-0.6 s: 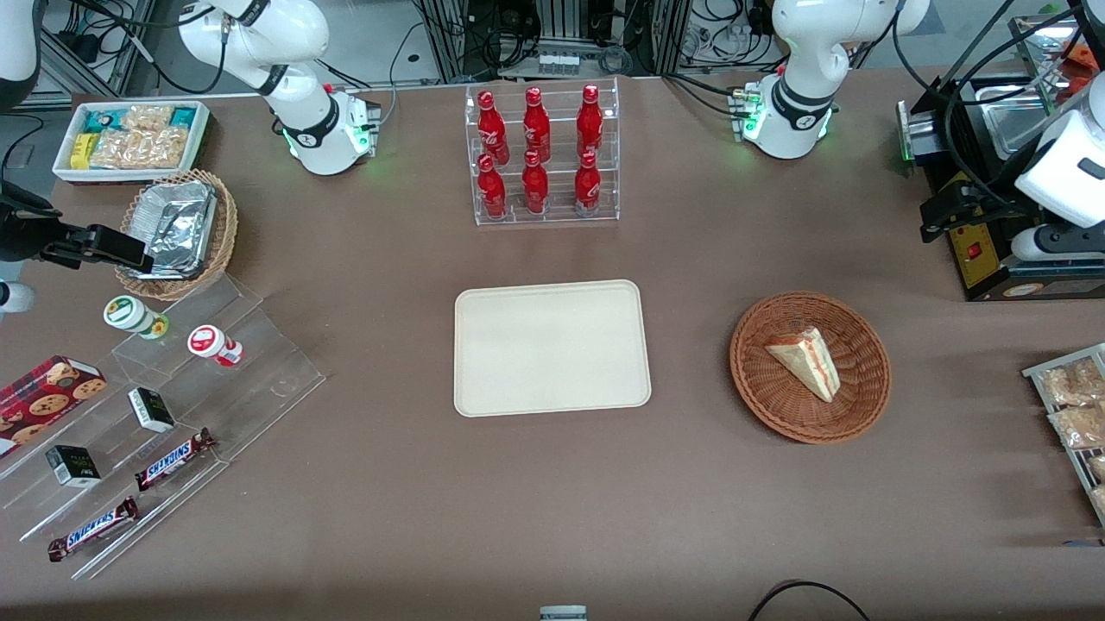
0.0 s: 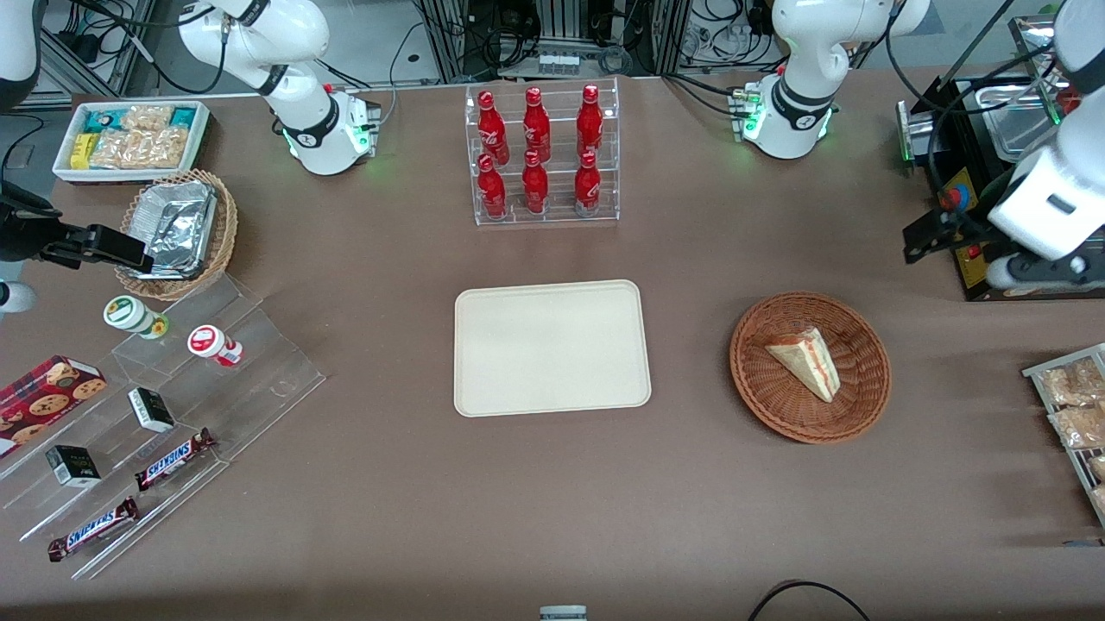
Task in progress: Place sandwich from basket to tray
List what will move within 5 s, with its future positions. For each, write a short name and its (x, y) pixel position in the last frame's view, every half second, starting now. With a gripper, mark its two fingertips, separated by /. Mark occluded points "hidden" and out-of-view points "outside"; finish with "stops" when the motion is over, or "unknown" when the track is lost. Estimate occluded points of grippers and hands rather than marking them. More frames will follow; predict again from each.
triangular sandwich: (806, 362) (806, 362) (806, 362) (806, 362) (806, 362) (807, 363) (800, 368) (747, 368) (694, 369) (622, 359) (580, 349)
gripper: (909, 257)/(981, 255) (863, 317)/(922, 307) (825, 342)/(869, 317) (802, 347)/(839, 319) (794, 356)/(829, 328) (791, 358)/(820, 335) (804, 352)/(813, 345) (805, 342)/(812, 337) (687, 333)/(695, 331) (612, 321)/(620, 320) (574, 313)/(581, 313)

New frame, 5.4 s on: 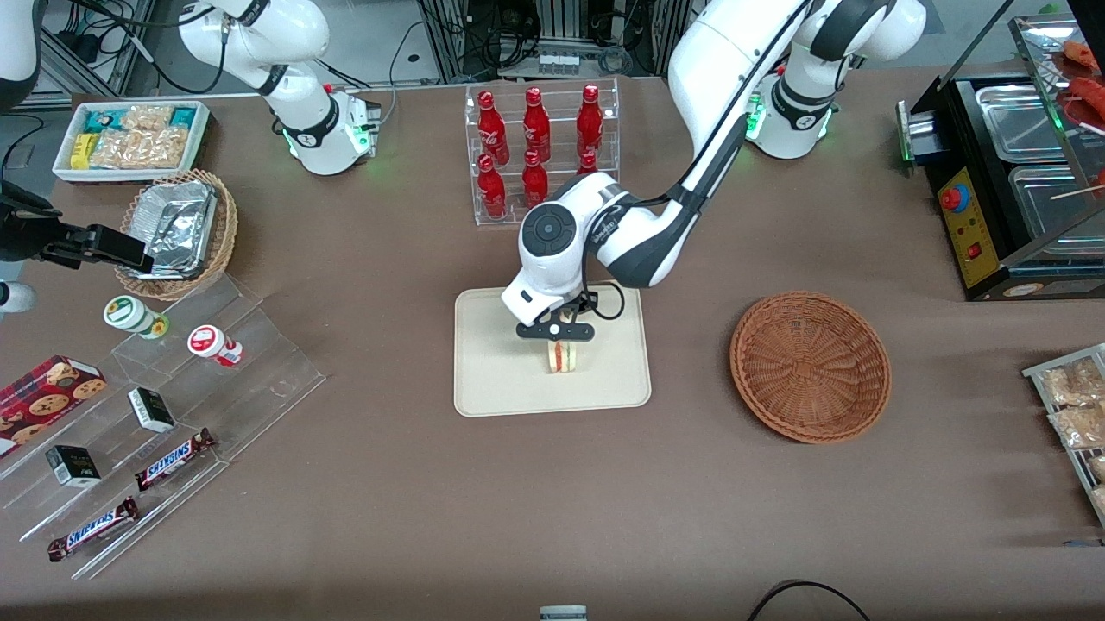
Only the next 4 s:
gripper: (559, 314)/(566, 314) (550, 316)/(559, 316) (533, 322)/(576, 321) (581, 325)/(635, 315) (692, 312)/(755, 303) (801, 290)/(869, 287) (885, 267)/(957, 272) (946, 264)/(1023, 267) (935, 268)/(1012, 273)

